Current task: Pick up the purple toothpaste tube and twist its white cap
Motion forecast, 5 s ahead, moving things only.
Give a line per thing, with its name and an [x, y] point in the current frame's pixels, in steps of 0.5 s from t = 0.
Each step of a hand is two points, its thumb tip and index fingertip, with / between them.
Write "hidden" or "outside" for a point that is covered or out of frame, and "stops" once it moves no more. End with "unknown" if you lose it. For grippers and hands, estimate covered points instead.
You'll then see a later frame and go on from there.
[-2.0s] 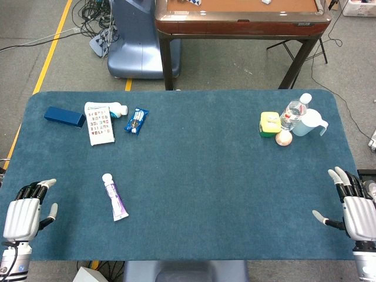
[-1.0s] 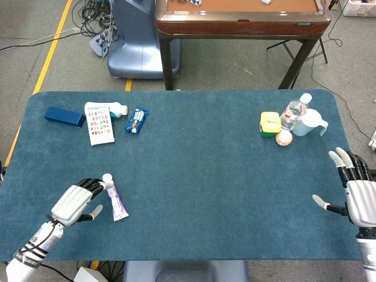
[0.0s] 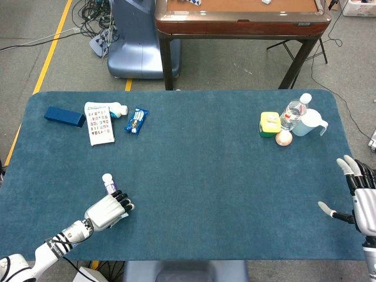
purple toothpaste tube: [116, 198] [114, 195] [111, 193] [110, 193] [110, 193] [112, 192] [113, 191] [114, 190] [112, 190] [112, 190] [116, 187]
left robot hand: [123, 216]/[133, 207] [114, 210]/[122, 205] [102, 201]/[111, 197] [93, 200]/[100, 185] [105, 199]/[106, 182] [108, 199]/[111, 183] [107, 197]/[111, 182] [109, 197]/[115, 177] [109, 197]/[114, 182] [109, 196]/[114, 183] [113, 192]/[117, 183]
right robot hand: [319, 203]/[338, 159] [319, 204]/[338, 160] [319, 204]/[339, 162] [320, 205]/[339, 163] [321, 207]/[341, 164] [323, 207]/[343, 165] [324, 208]/[345, 166] [325, 208]/[347, 166] [327, 209]/[348, 167] [327, 209]/[348, 167] [317, 205]/[334, 161]

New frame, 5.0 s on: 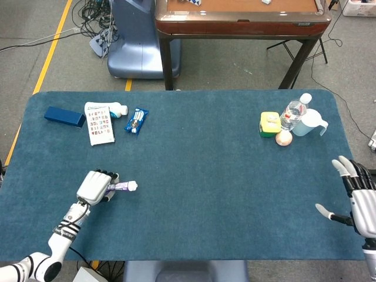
purple toothpaste tube: [116, 187] [138, 185] [150, 183] [156, 181] [156, 179] [156, 177] [155, 175] [155, 175] [153, 175] [156, 178] [158, 179]
left robot hand: [113, 192]/[117, 183] [135, 190]/[138, 181] [146, 188]/[150, 179] [153, 187]/[156, 177] [152, 185]/[155, 176] [150, 182]/[152, 173] [149, 180]/[151, 171] [148, 180]/[151, 171] [147, 180]/[149, 171] [150, 183]/[152, 174] [152, 185]/[155, 176]
right robot hand: [316, 204]/[333, 161] [254, 205]/[252, 161] [207, 210]/[198, 168] [184, 215]/[175, 174] [182, 213]/[172, 174] [185, 208]/[177, 172] [186, 205]/[180, 170] [185, 204]/[180, 167] [185, 203]/[179, 164] [179, 201]/[168, 156] [165, 195]/[154, 152]

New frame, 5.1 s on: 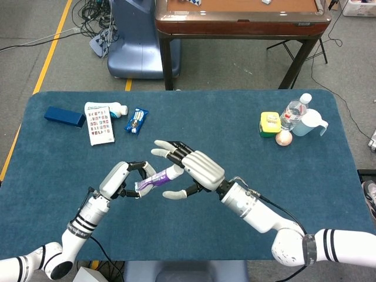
purple toothpaste tube: [159, 179] [159, 178] [158, 177] [156, 174] [154, 171] [153, 169] [152, 171] [151, 177] [152, 187] [148, 190] [145, 189]
left robot hand: [152, 186]/[155, 176] [154, 184]/[157, 174] [155, 183]/[158, 173] [152, 179]/[155, 169] [151, 175]/[152, 165] [149, 172]/[151, 163] [147, 174]/[149, 165] [146, 180]/[149, 172] [148, 189]/[150, 182] [140, 189]/[144, 180] [109, 177]/[117, 166]
right robot hand: [163, 194]/[152, 152] [155, 192]/[143, 151] [149, 190]/[138, 150] [148, 187]/[138, 145] [150, 184]/[138, 141] [152, 181]/[140, 136] [161, 179]/[149, 133] [173, 179]/[162, 130] [200, 174]/[194, 129] [216, 171]/[212, 129] [242, 176]/[245, 134]

